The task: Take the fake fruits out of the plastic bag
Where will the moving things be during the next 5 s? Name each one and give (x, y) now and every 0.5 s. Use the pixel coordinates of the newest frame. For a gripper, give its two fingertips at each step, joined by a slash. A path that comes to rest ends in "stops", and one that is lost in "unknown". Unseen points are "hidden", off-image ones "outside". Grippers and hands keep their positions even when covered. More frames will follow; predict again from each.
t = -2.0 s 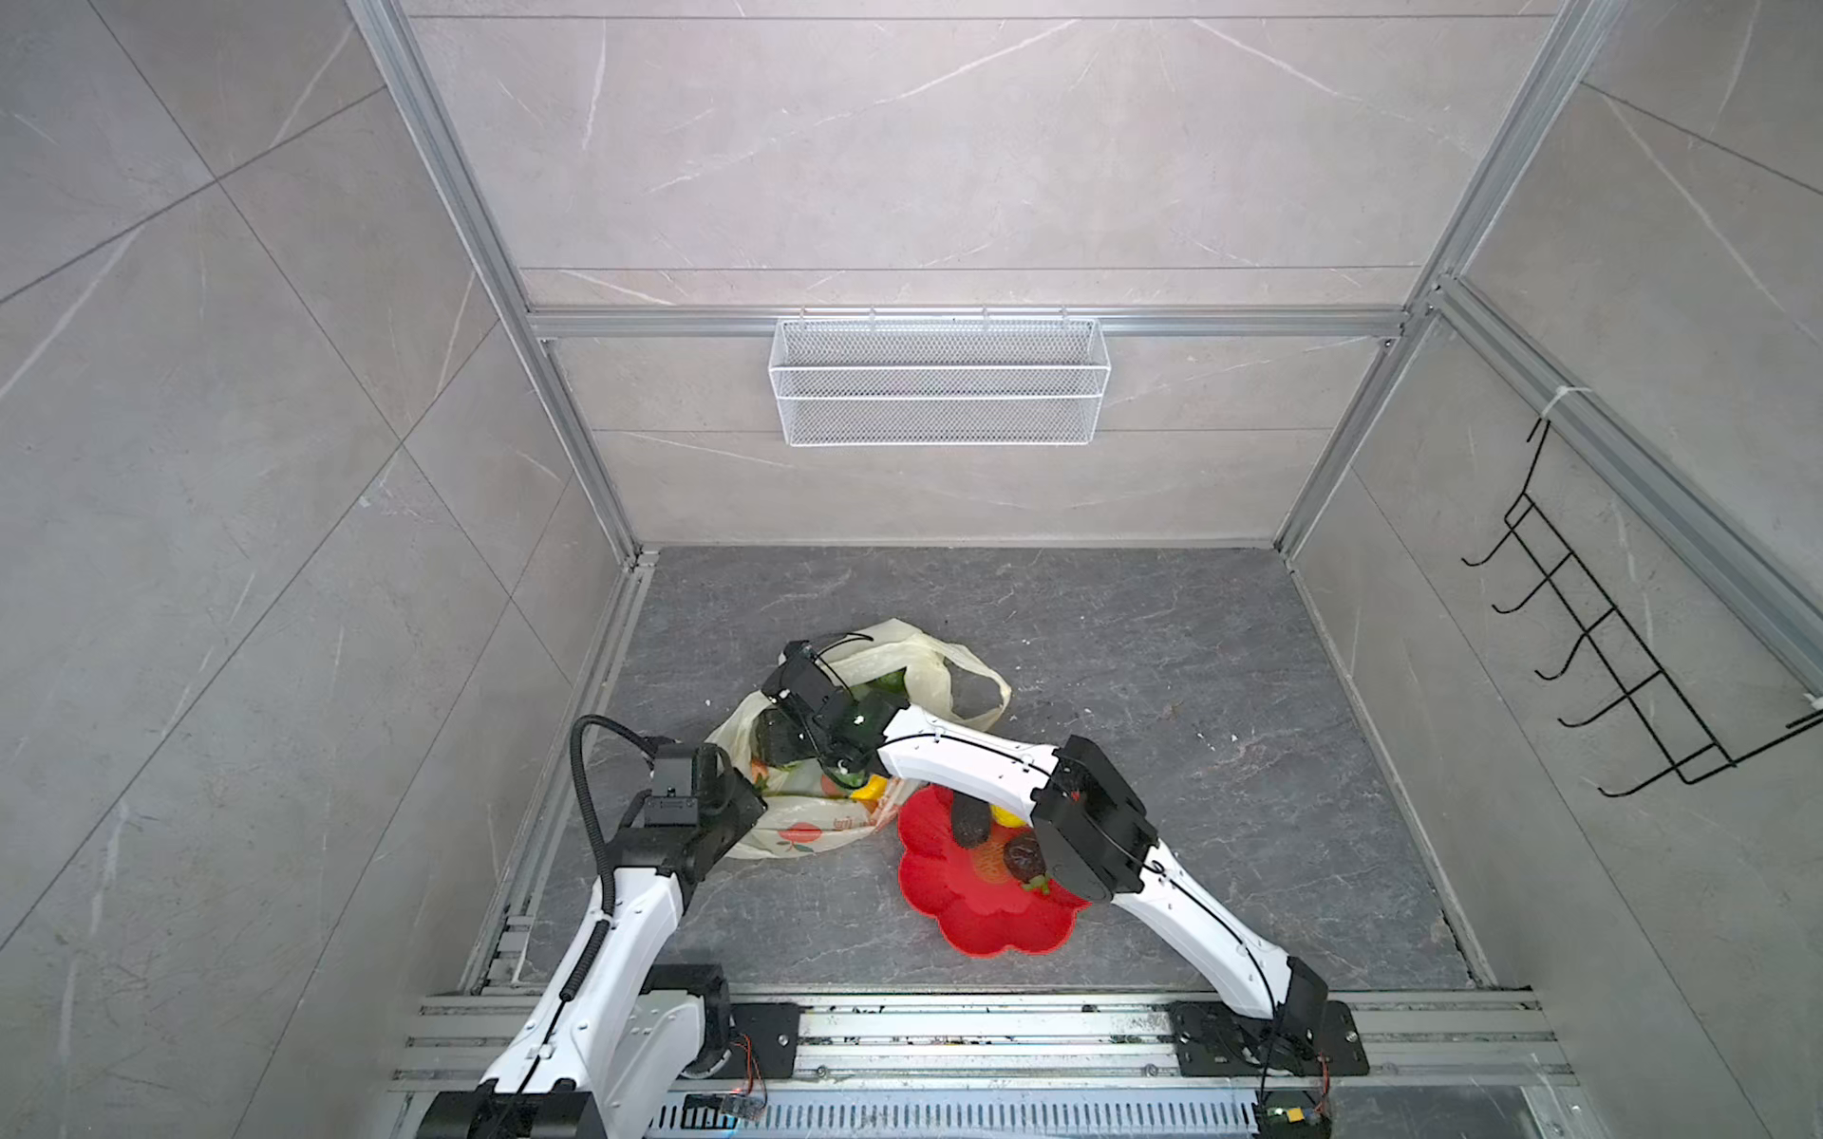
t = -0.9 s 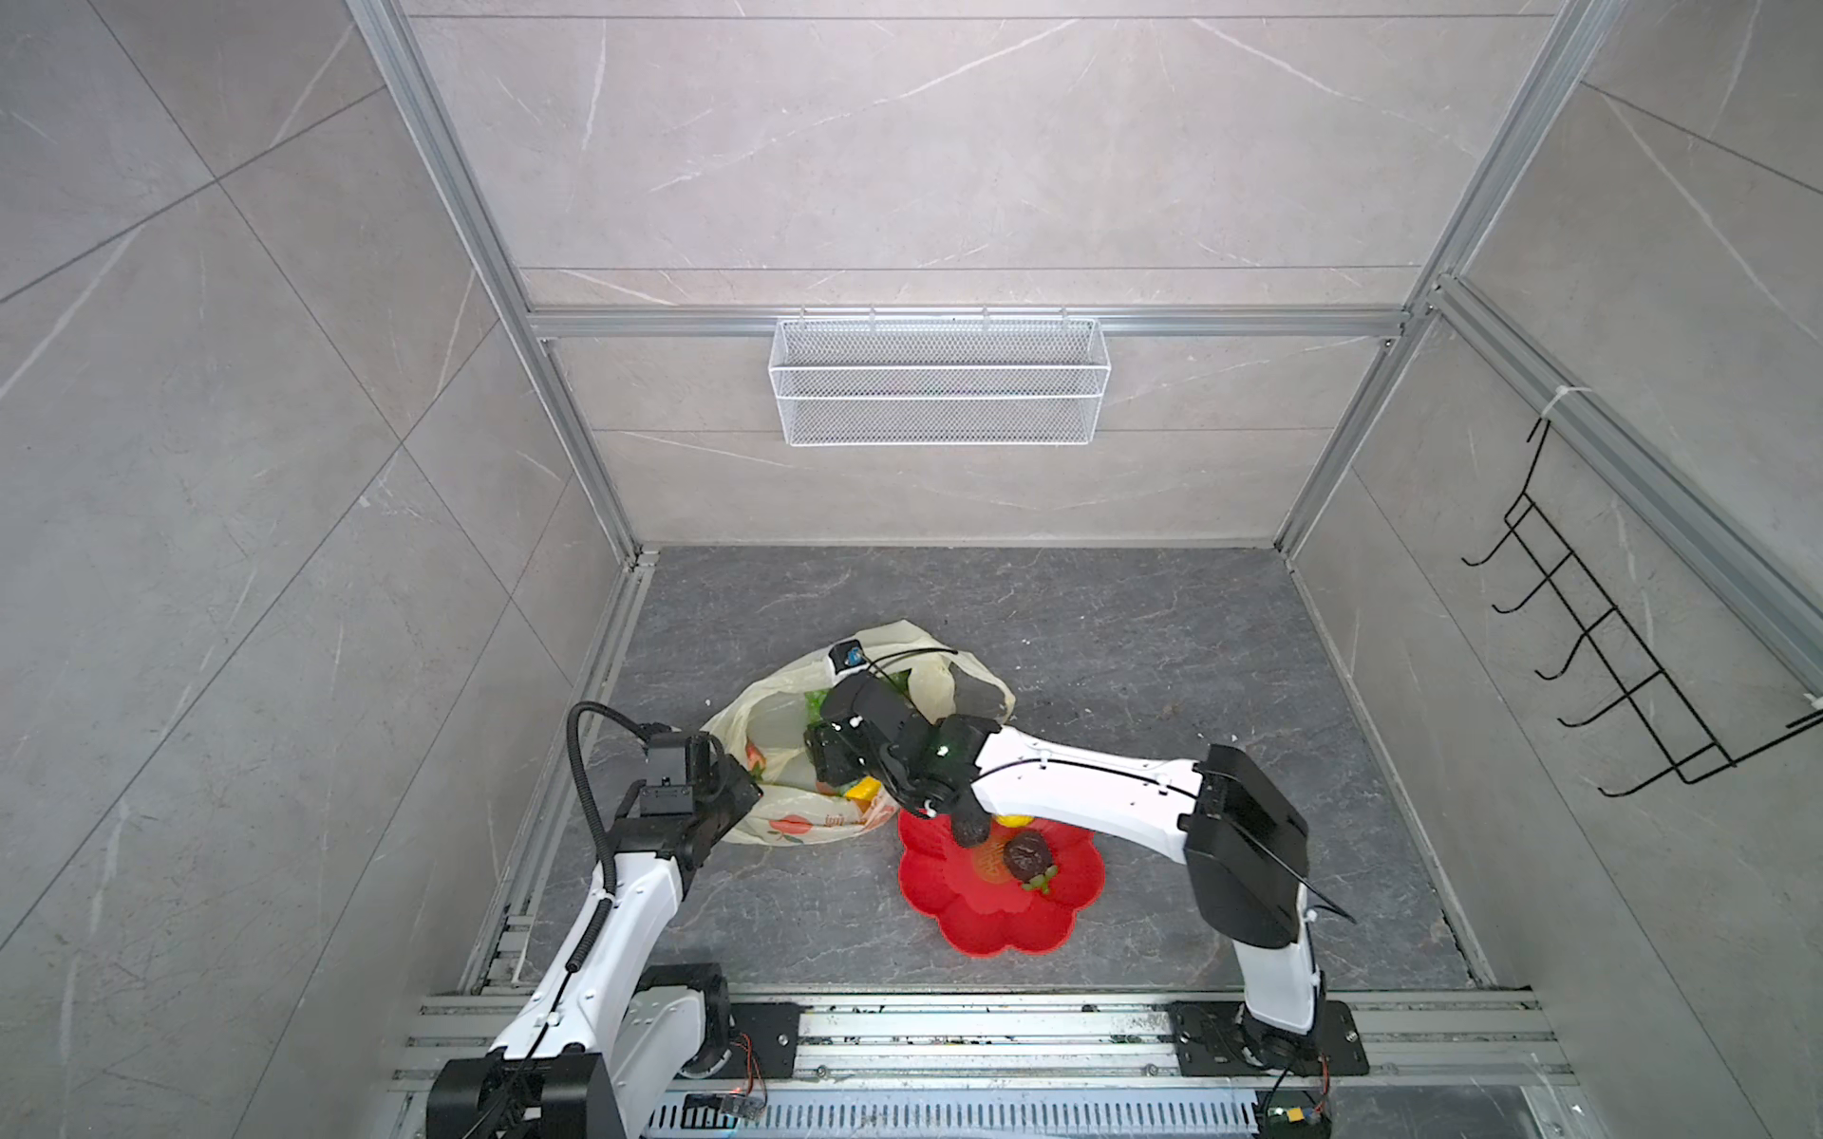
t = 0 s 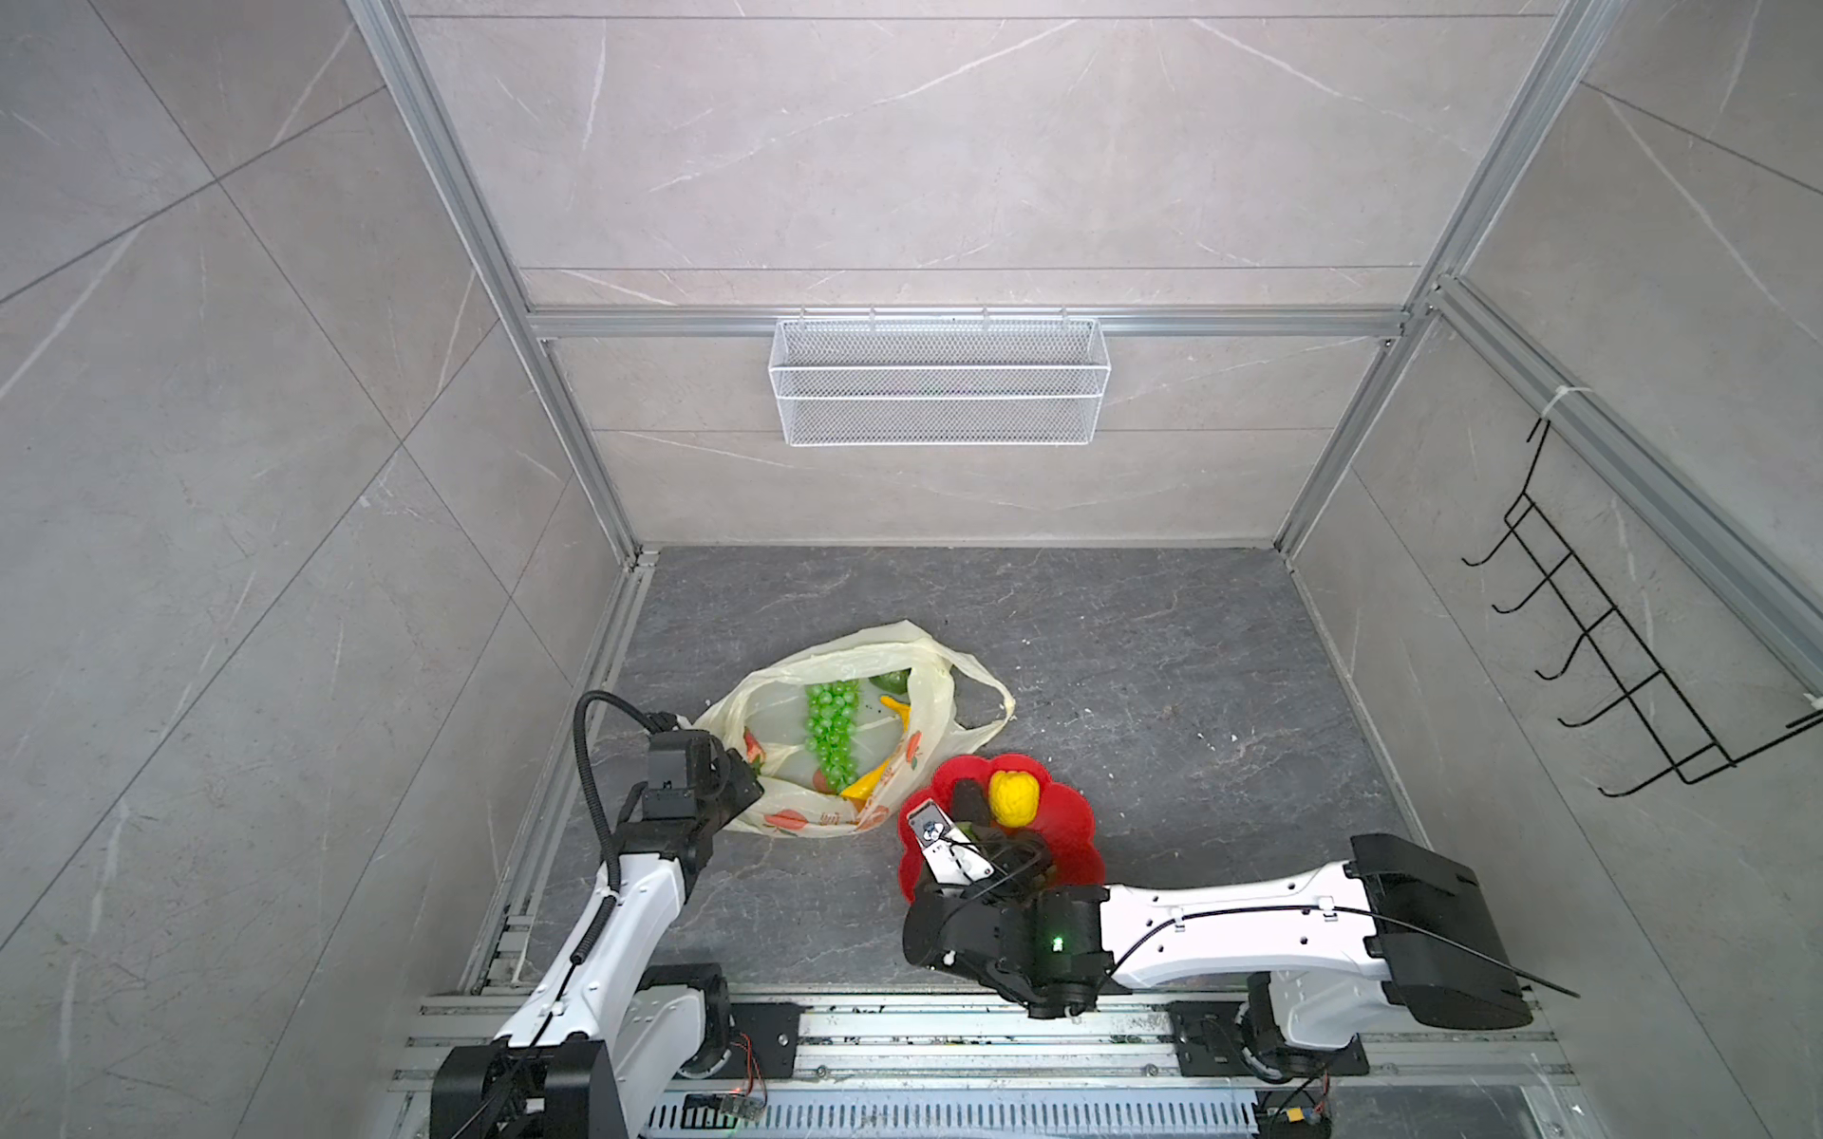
left gripper: (758, 780)/(763, 789) (758, 780)/(763, 789) (758, 780)/(763, 789) (758, 780)/(763, 789) (758, 780)/(763, 789) (758, 780)/(763, 789) (763, 789)/(769, 799) (773, 786)/(782, 806) (798, 751)/(820, 756) (852, 701)/(874, 695) (883, 695)/(909, 686)
right gripper: (966, 868)/(1011, 843) (966, 874)/(1011, 849) (967, 877)/(1013, 852) (968, 882)/(1014, 856) (967, 886)/(1021, 862) (972, 879)/(1032, 858) (948, 864)/(965, 829) (898, 814)/(886, 767) (889, 784)/(880, 736) (914, 775)/(909, 729) (923, 780)/(917, 732)

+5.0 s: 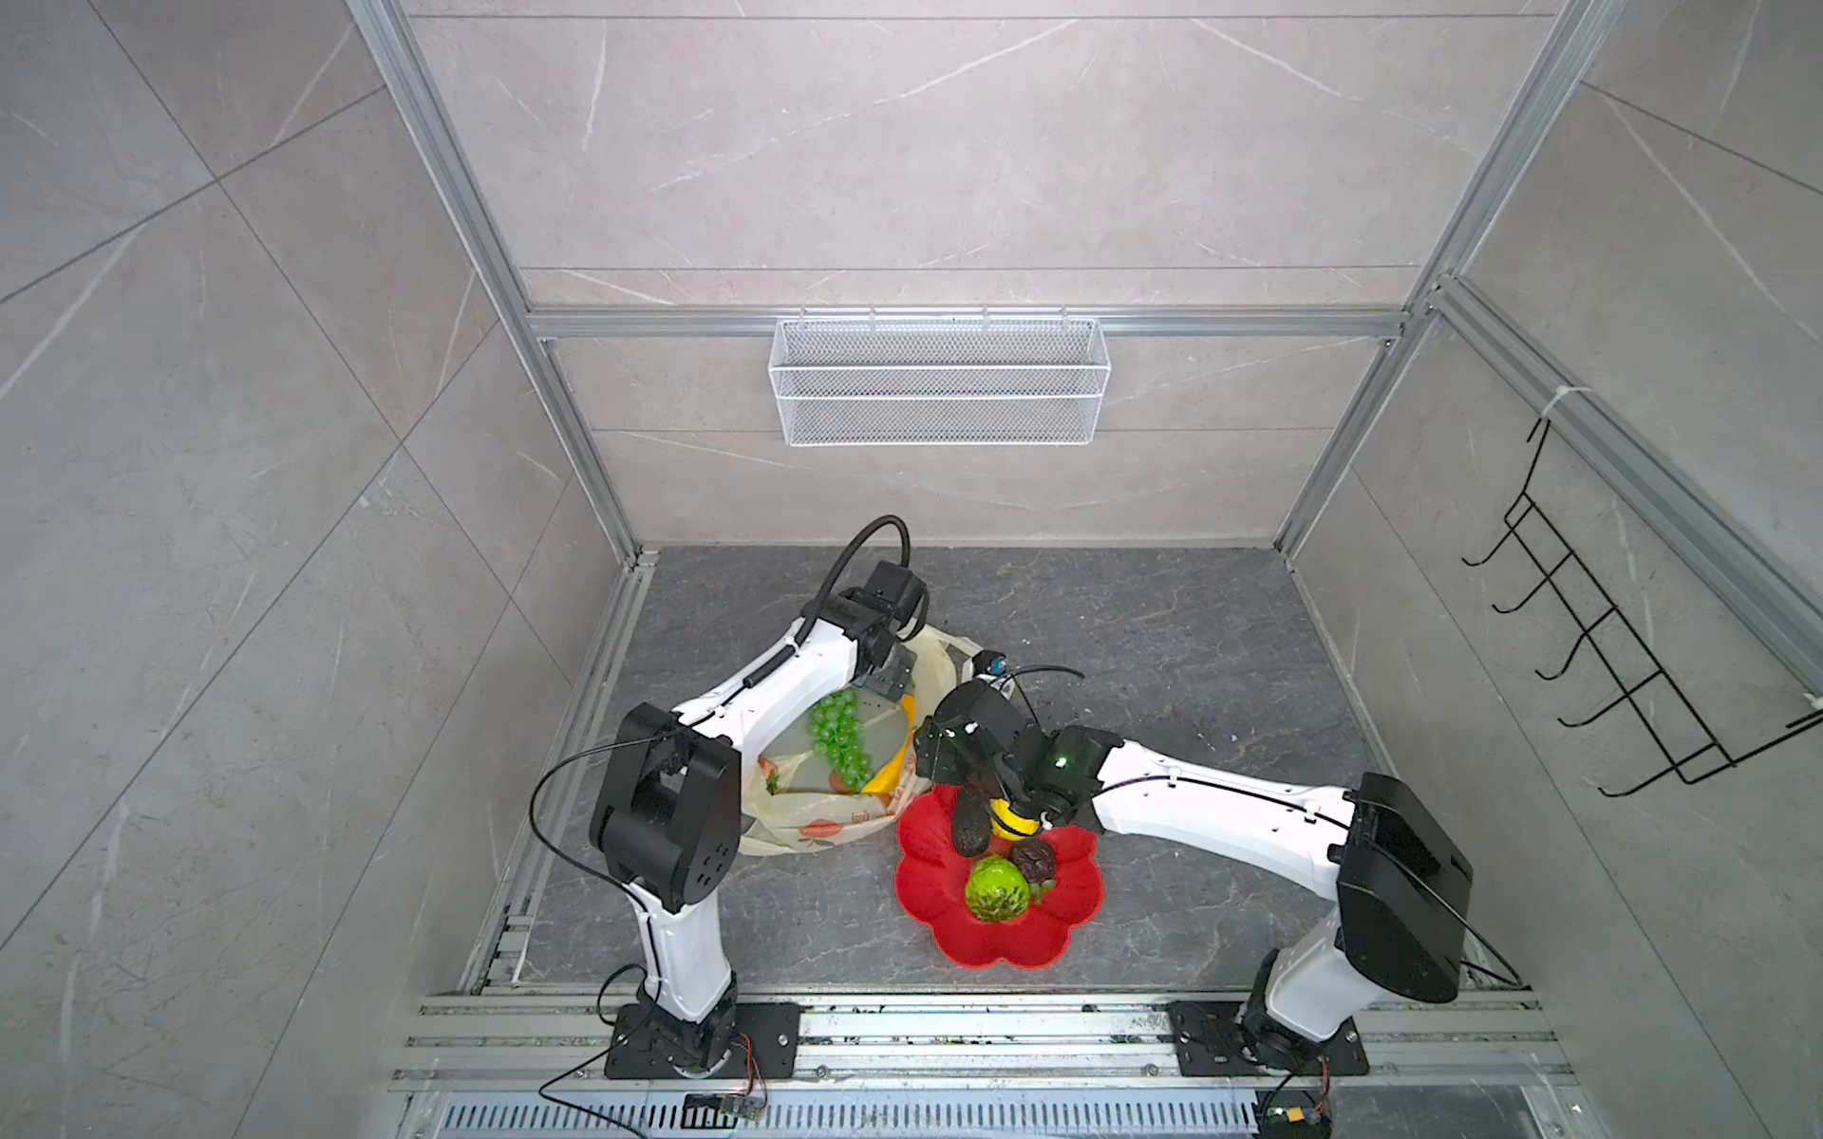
dark green avocado: hidden hidden hidden hidden hidden (800, 665) (789, 672) hidden hidden (812, 683) (843, 715)
left gripper: (883, 695)/(909, 686) (873, 676)/(887, 672) (845, 670)/(857, 667) (813, 667)/(824, 664) (803, 671)/(815, 668) (799, 676)/(810, 674) (796, 681)/(804, 685) (797, 683)/(803, 691) (786, 689)/(791, 697) (775, 689)/(780, 698) (777, 705)/(783, 713)
right gripper: (923, 780)/(917, 732) (921, 780)/(915, 732) (885, 787)/(878, 739) (840, 796)/(832, 747) (827, 749)/(825, 702) (819, 699)/(822, 654) (802, 695)/(805, 649) (795, 697)/(801, 652) (793, 703)/(798, 659) (803, 706)/(806, 661) (837, 742)/(835, 692)

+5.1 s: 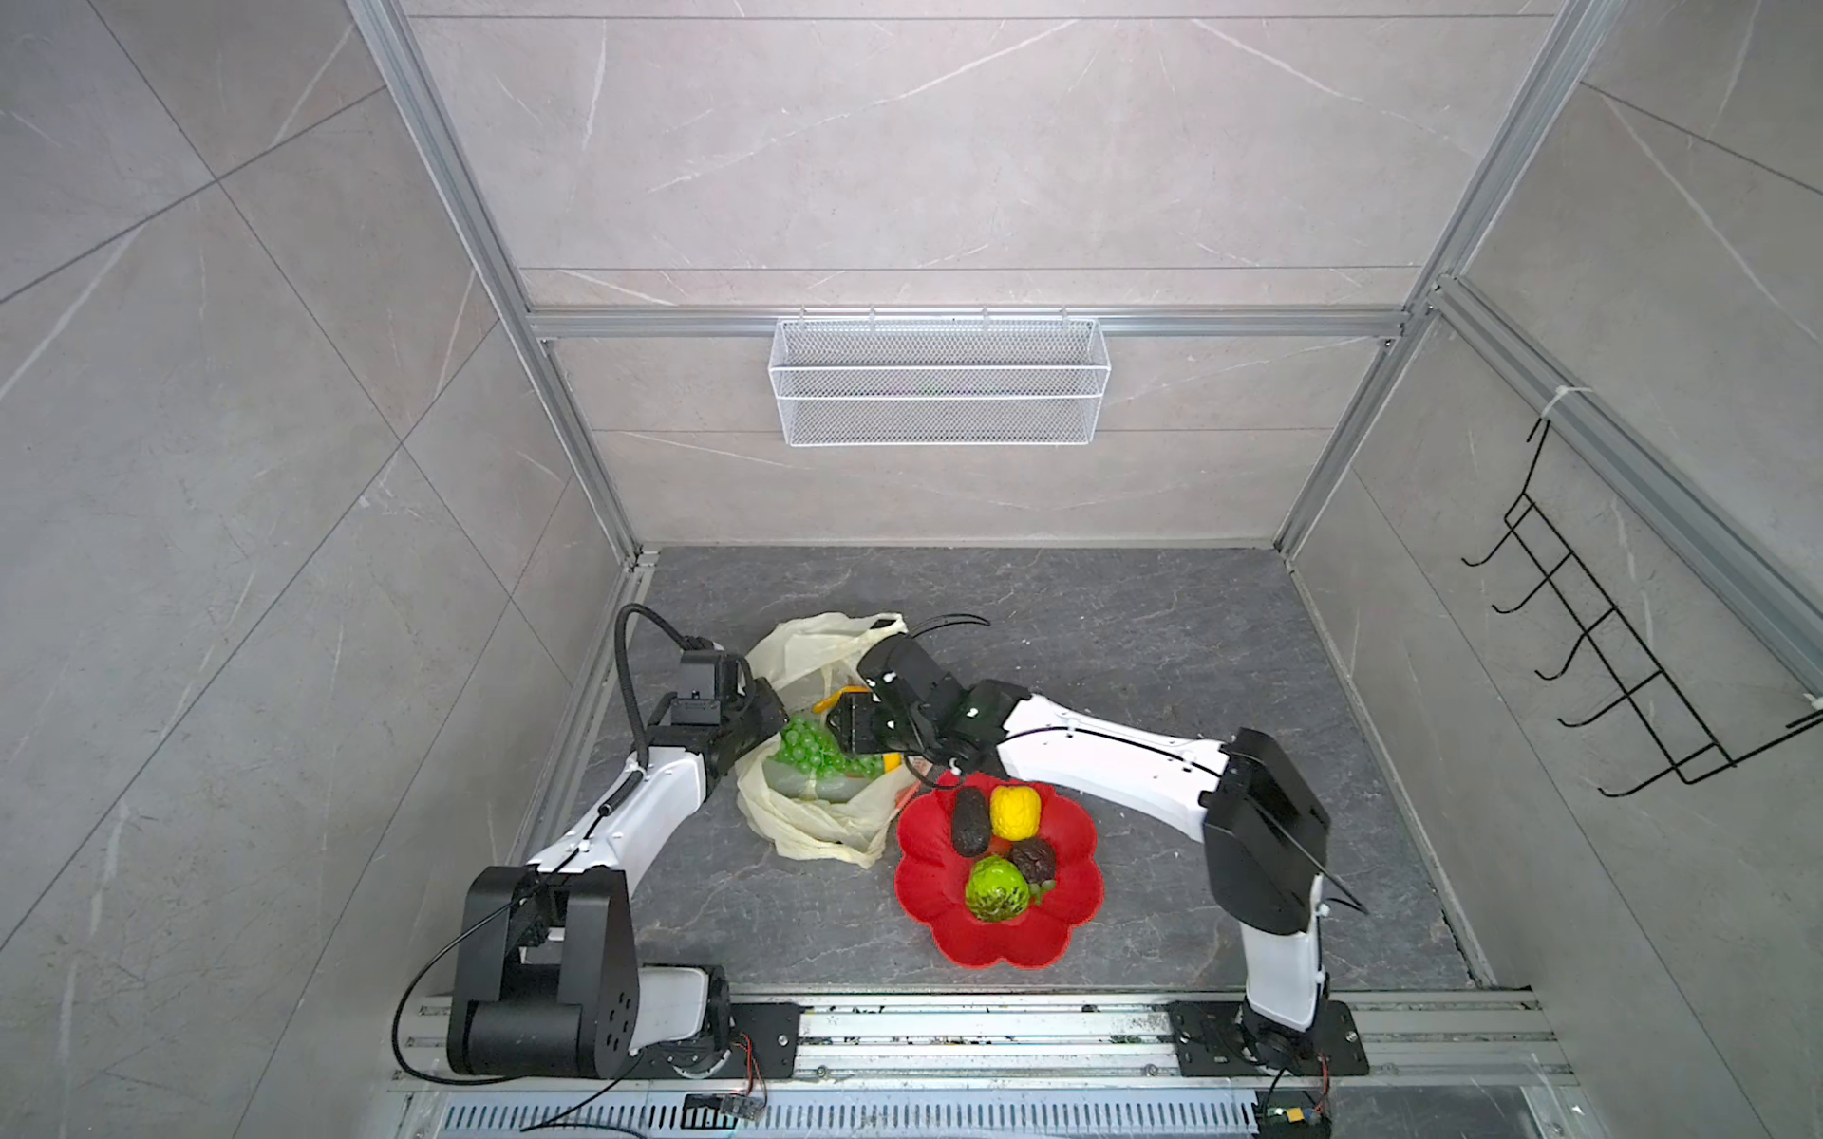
dark green avocado: (852, 723) (887, 763) (860, 776) (900, 803) (940, 850) (943, 869) stops
left gripper: (778, 709)/(783, 718) (785, 706)/(790, 715) (785, 705)/(791, 713) (771, 701)/(777, 710) (760, 709)/(766, 718) (758, 712)/(763, 720) (758, 712)/(763, 720) (758, 713)/(763, 721) (758, 727)/(764, 739) (766, 783)/(777, 800) (766, 828)/(774, 841)
right gripper: (846, 752)/(843, 700) (880, 791)/(871, 740) (852, 804)/(842, 753) (894, 832)/(883, 781) (934, 878)/(930, 827) (937, 894)/(943, 846) (933, 896)/(951, 854) (925, 895)/(959, 855) (915, 872)/(936, 829) (844, 846)/(835, 798) (810, 846)/(801, 801)

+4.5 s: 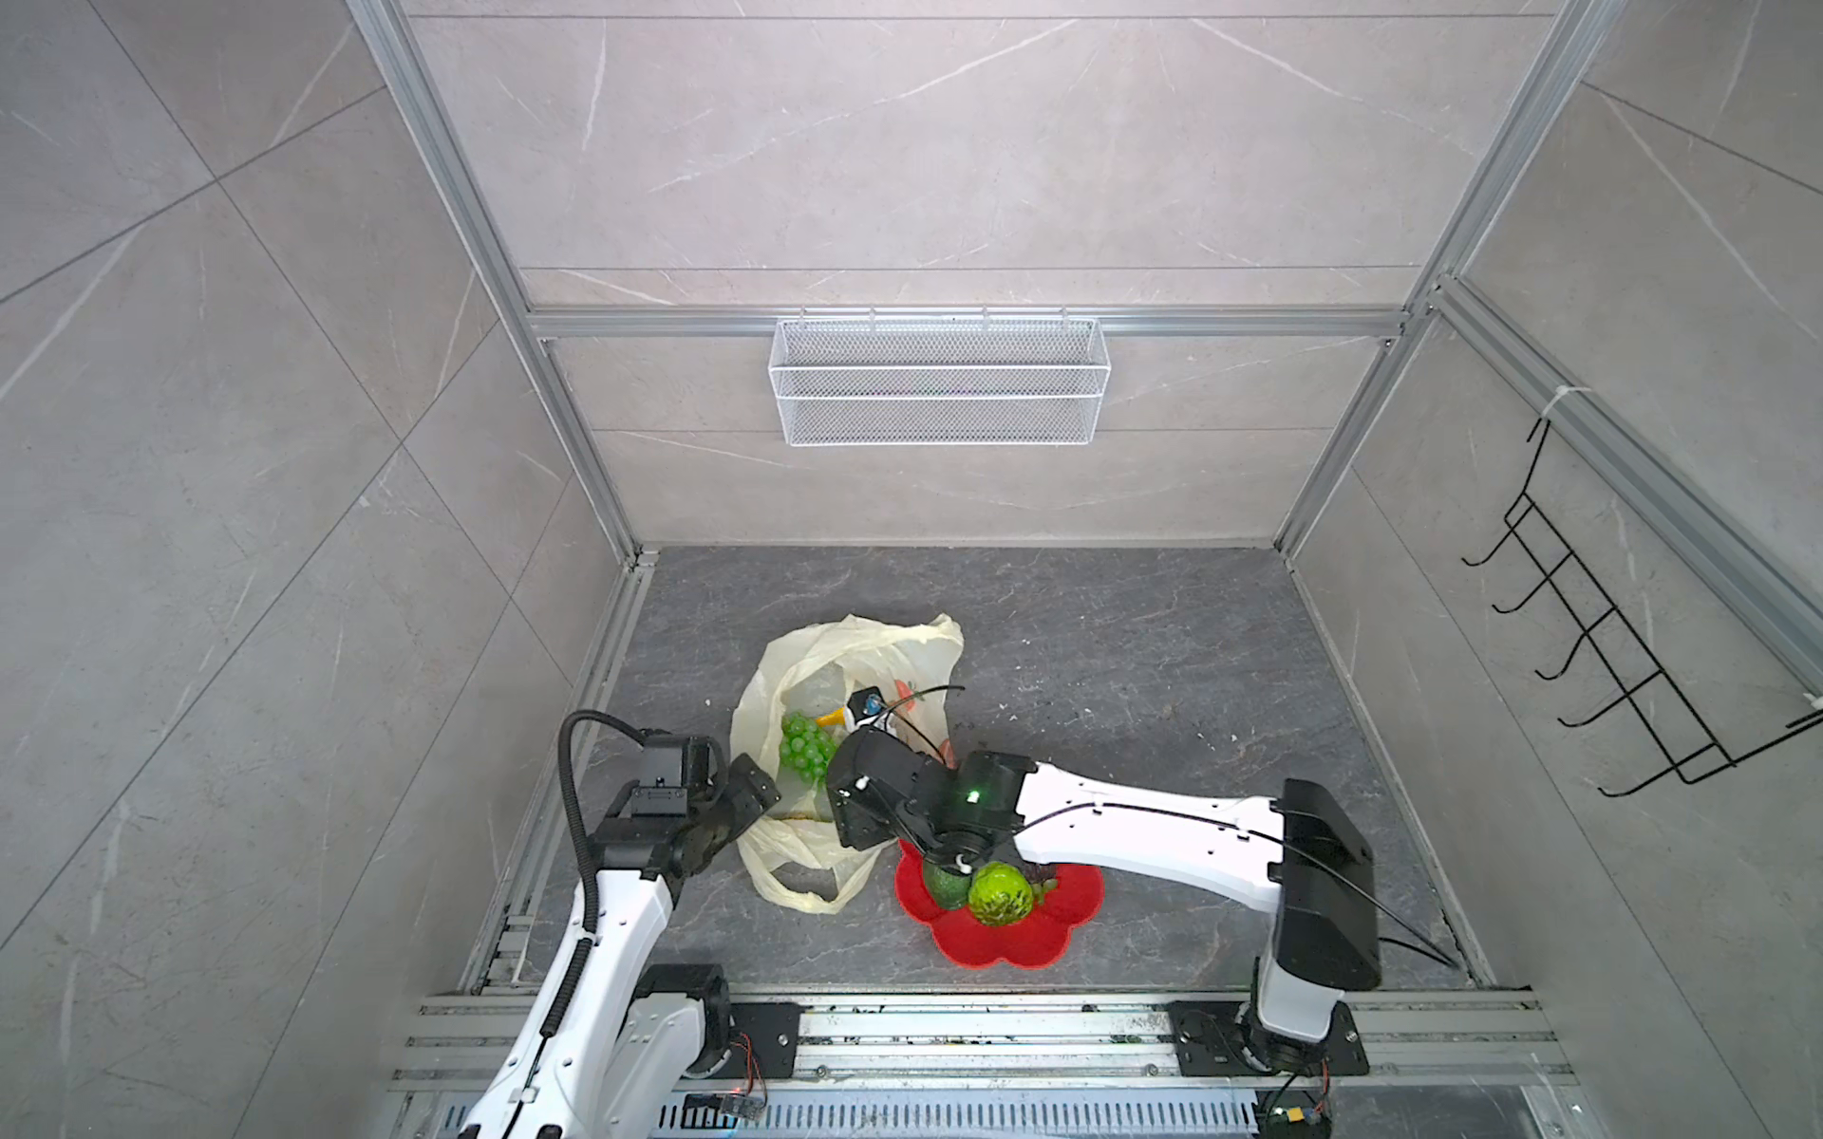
red strawberry: hidden hidden (772, 832) (775, 821) (780, 813) (783, 810) (788, 801) (800, 789) hidden hidden hidden
left gripper: (766, 780)/(778, 797) (766, 825)/(774, 838) (770, 851)/(776, 860) (773, 842)/(779, 851) (775, 837)/(780, 846) (775, 837)/(780, 846) (775, 837)/(780, 846) (777, 832)/(782, 841) (778, 804)/(783, 812) (778, 783)/(783, 792) (778, 783)/(783, 792)
right gripper: (846, 846)/(837, 797) (812, 846)/(803, 801) (789, 846)/(779, 803) (787, 835)/(778, 797) (786, 828)/(779, 792) (786, 830)/(780, 790) (794, 825)/(787, 782) (809, 820)/(799, 772) (890, 838)/(896, 802) (968, 858)/(991, 833) (997, 867)/(1023, 844)

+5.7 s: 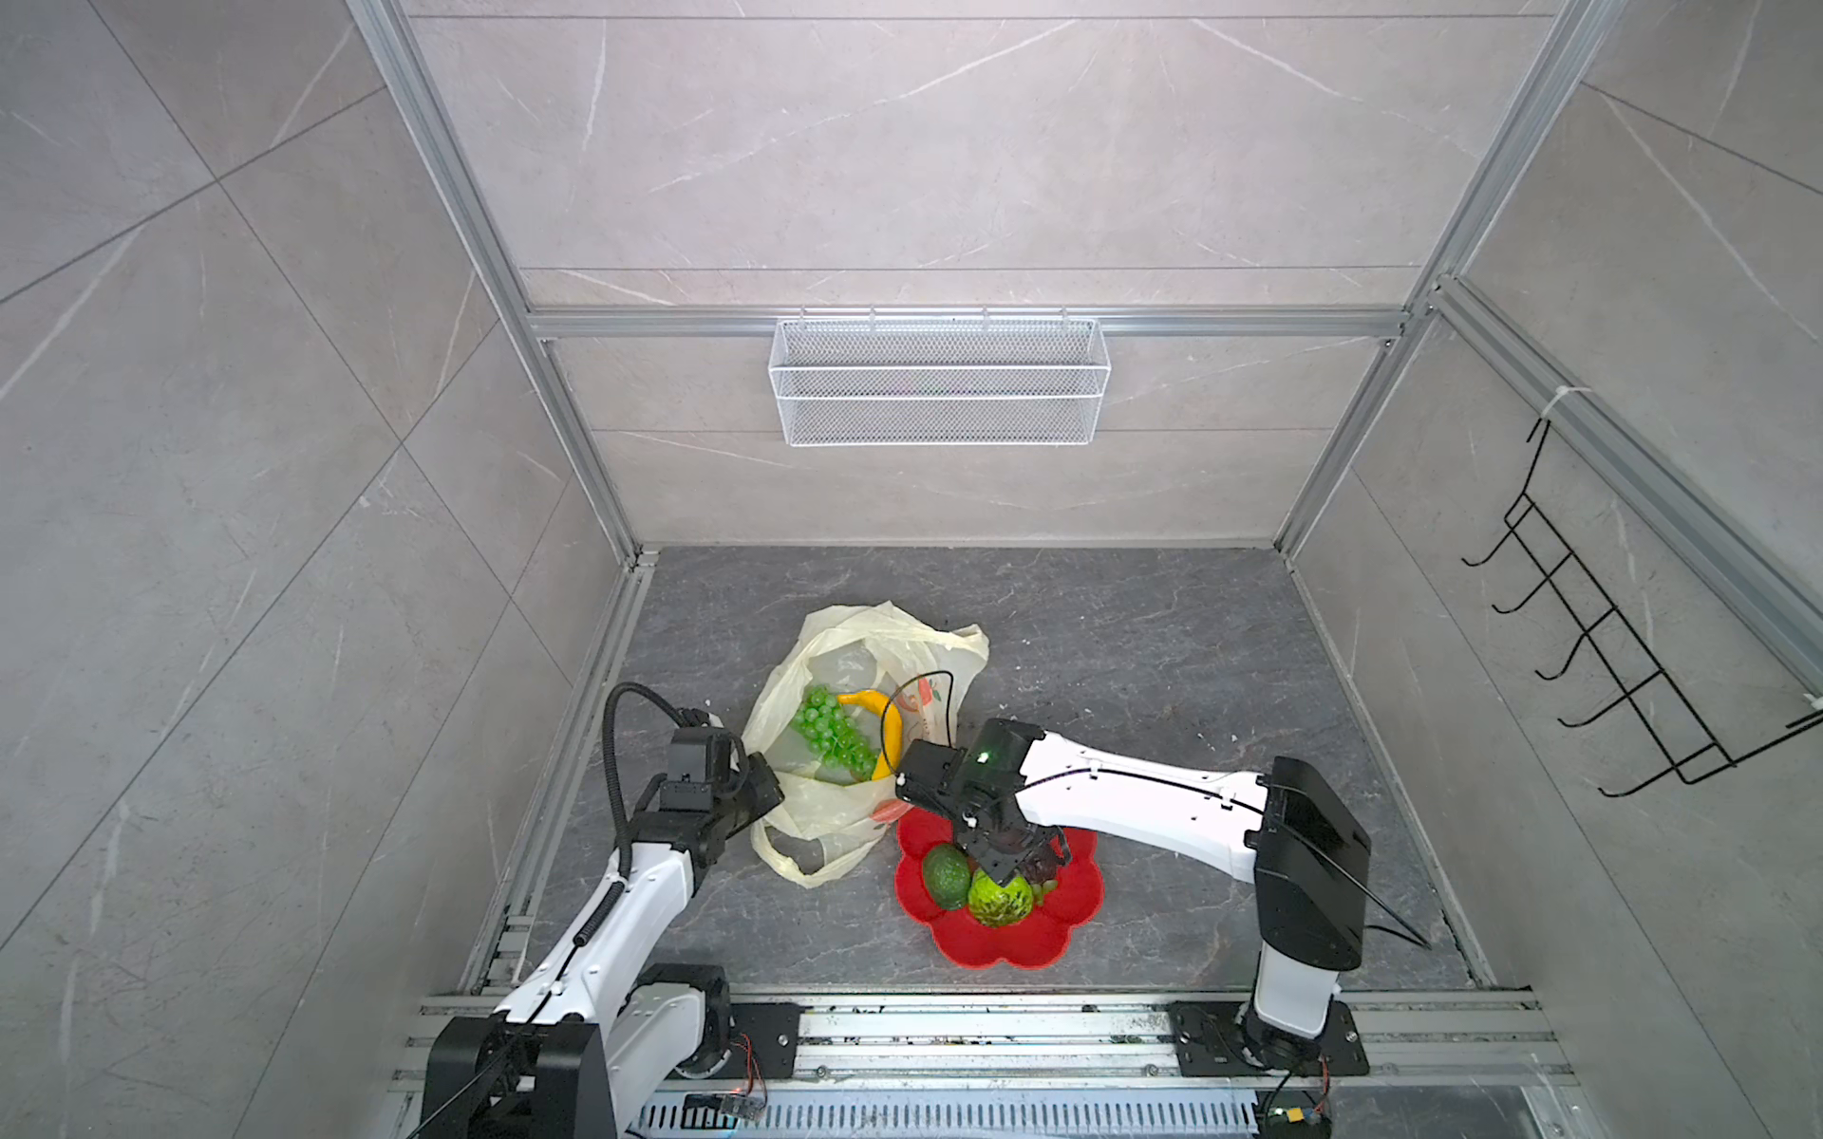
right gripper: (994, 874)/(1023, 849) (982, 878)/(1017, 853) (972, 874)/(1012, 847) (935, 844)/(975, 817) (858, 791)/(898, 767) (852, 769)/(892, 748) (864, 755)/(904, 736) (866, 742)/(902, 725) (861, 730)/(892, 713) (858, 725)/(884, 708) (875, 752)/(901, 734)

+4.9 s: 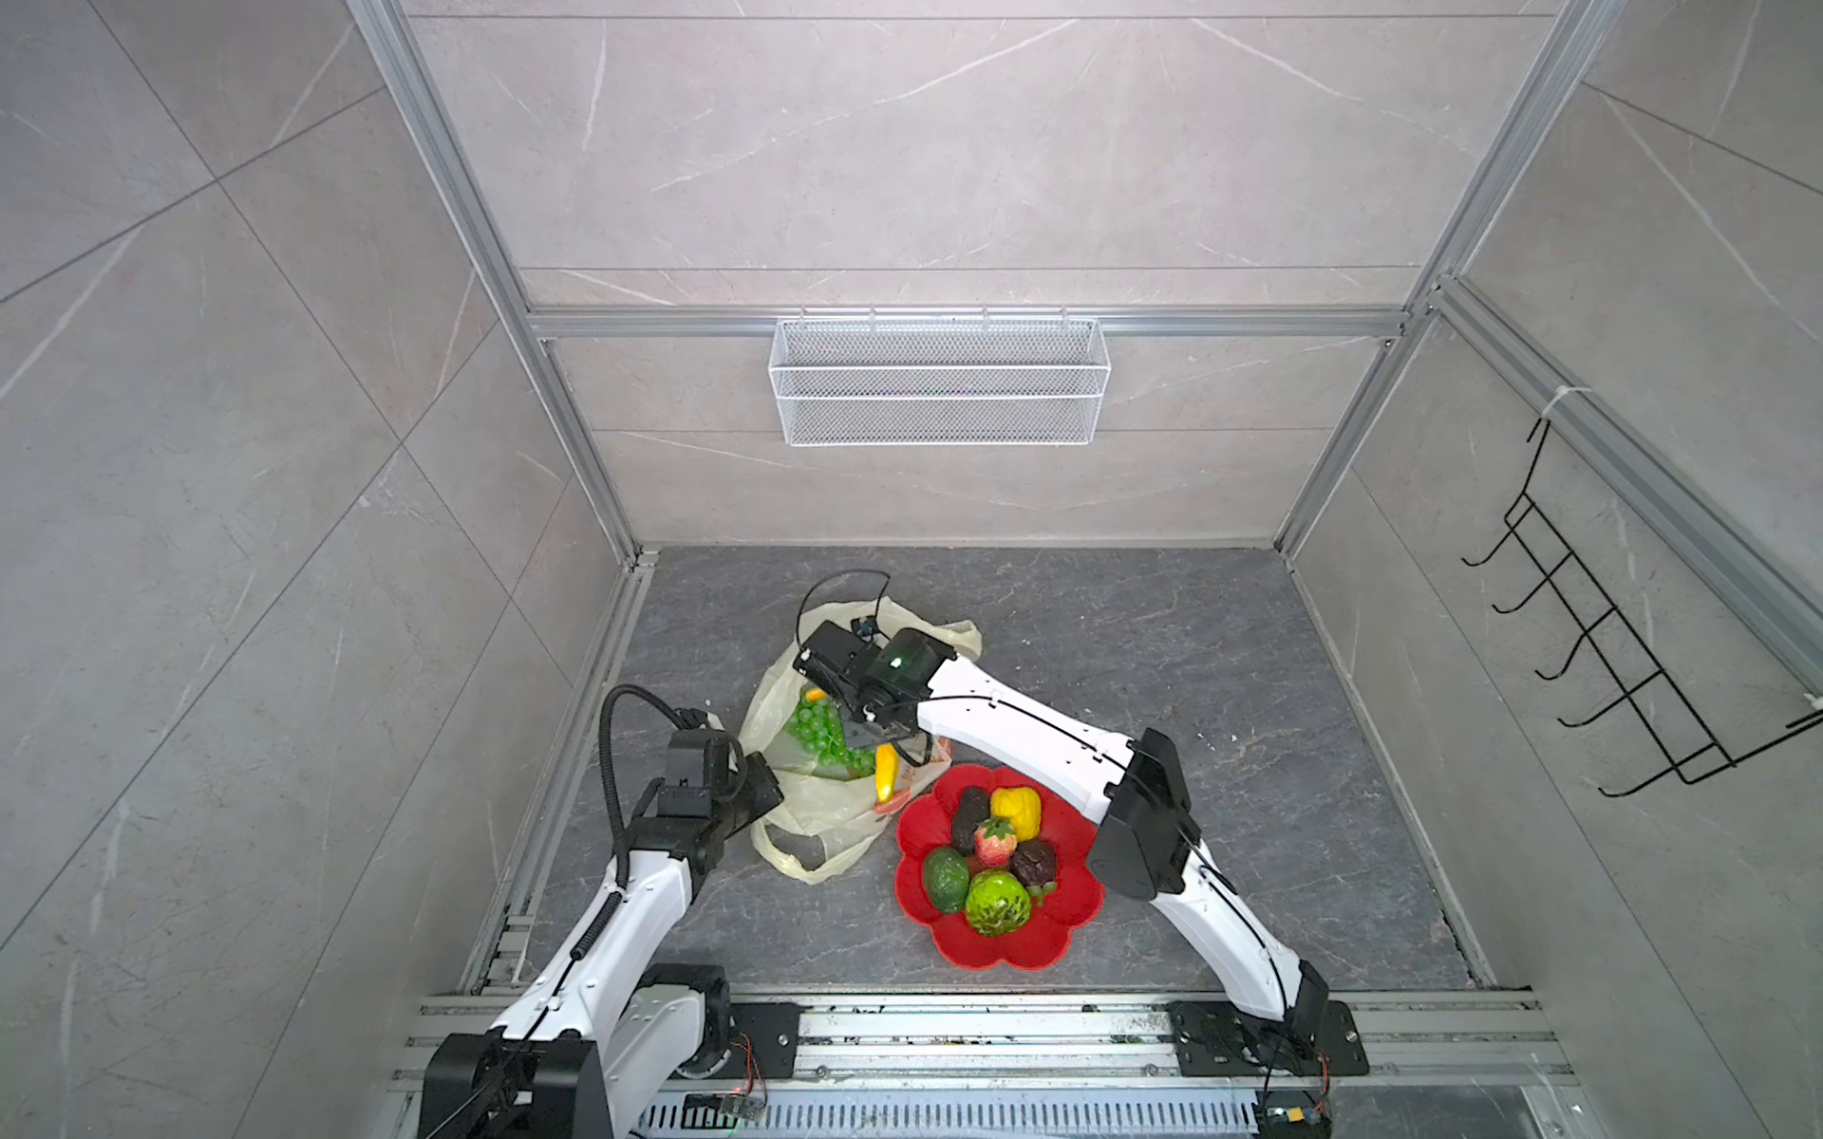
yellow banana: (866, 732) (940, 772) (1060, 826) (1069, 861) (1061, 867) stops
right gripper: (860, 743)/(886, 726) (934, 789)/(960, 766) (1056, 839)/(1080, 820) (1064, 870)/(1090, 853) (1058, 874)/(1087, 857) (1049, 869)/(1081, 849) (1032, 848)/(1066, 820) (947, 806)/(949, 764) (853, 776)/(831, 734) (825, 773)/(799, 737) (809, 770)/(784, 735)

